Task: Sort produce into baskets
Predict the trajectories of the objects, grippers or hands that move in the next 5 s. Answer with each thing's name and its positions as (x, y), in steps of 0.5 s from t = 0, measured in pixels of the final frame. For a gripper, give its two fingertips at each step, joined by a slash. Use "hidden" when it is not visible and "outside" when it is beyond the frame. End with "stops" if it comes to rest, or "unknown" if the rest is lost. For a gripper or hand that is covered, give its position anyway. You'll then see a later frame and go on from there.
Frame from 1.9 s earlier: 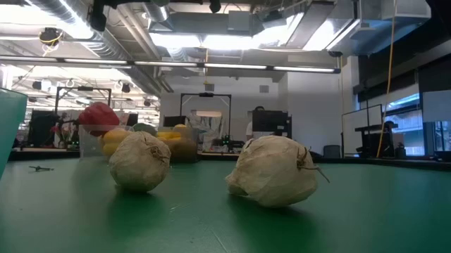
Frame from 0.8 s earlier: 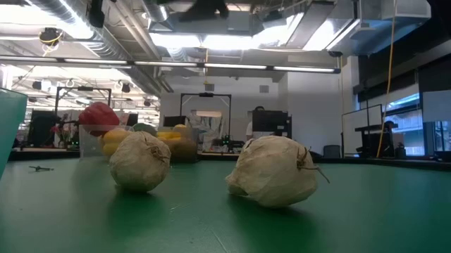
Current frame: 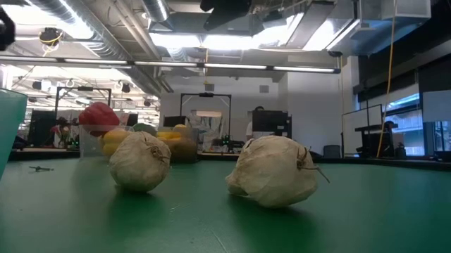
small white garlic bulb: (140, 162) (140, 162) (140, 162) (140, 162) (140, 162) (151, 161) (162, 158) (169, 97) (186, 0) hidden hidden
robot's left gripper: outside outside outside outside (31, 35)/outside (46, 44)/outside (47, 44)/outside (84, 29)/outside (124, 5)/outside (151, 1)/outside (170, 6)/outside
robot's right gripper: (200, 1)/(206, 22) (200, 2)/(207, 23) outside/(207, 23) (154, 30)/(189, 63) (87, 94)/(151, 116) (93, 144)/(157, 155) (113, 170)/(147, 172) (119, 101)/(141, 110) outside/(179, 5) outside outside

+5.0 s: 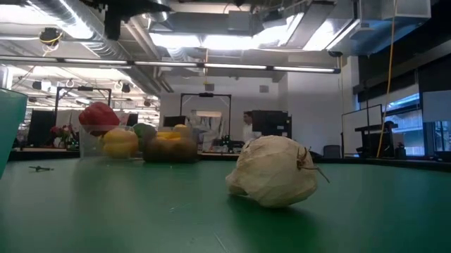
robot's left gripper: (170, 6)/outside (176, 11)/outside (179, 8)/outside (180, 5)/outside (180, 1)/outside outside outside outside outside outside outside
robot's right gripper: outside outside outside/(180, 5) outside/(181, 7) outside/(181, 7) (168, 4)/(184, 13) outside/(185, 8) (211, 18)/(219, 26) (212, 18)/(222, 26) (212, 18)/(222, 26) (200, 13)/(210, 28)

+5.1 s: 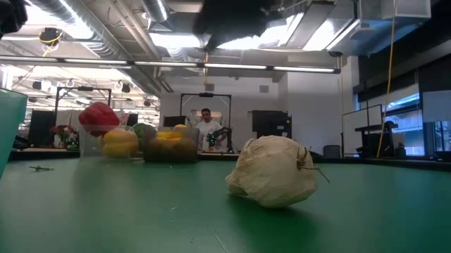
large white garlic bulb: (273, 171) (273, 171) (273, 171) (273, 171) (273, 171) (276, 169) (225, 63) hidden hidden hidden hidden
robot's left gripper: outside outside (34, 9)/outside (33, 9)/outside (34, 9)/outside (35, 9)/outside (71, 7)/outside outside outside outside outside
robot's right gripper: (191, 17)/(203, 36) (224, 55)/(241, 79) (235, 68)/(262, 110) (225, 90)/(271, 129) (229, 179)/(283, 192) (255, 192)/(286, 197) (195, 59)/(222, 83) outside outside outside outside

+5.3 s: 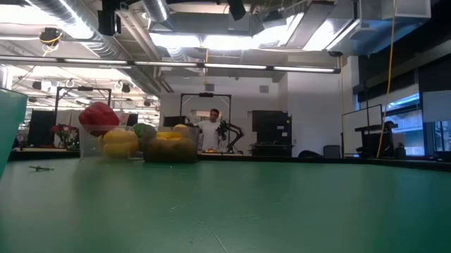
robot's right gripper: outside outside outside outside outside outside/(213, 17) outside/(209, 36) outside/(198, 27) outside outside outside

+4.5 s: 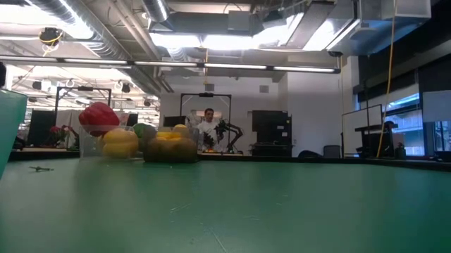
robot's left gripper: outside outside outside outside outside outside outside outside (20, 7)/outside stops
robot's right gripper: outside outside outside outside/(370, 7) outside/(372, 11) (396, 3)/(368, 41) (395, 25)/(368, 57) (396, 32)/(368, 59) stops

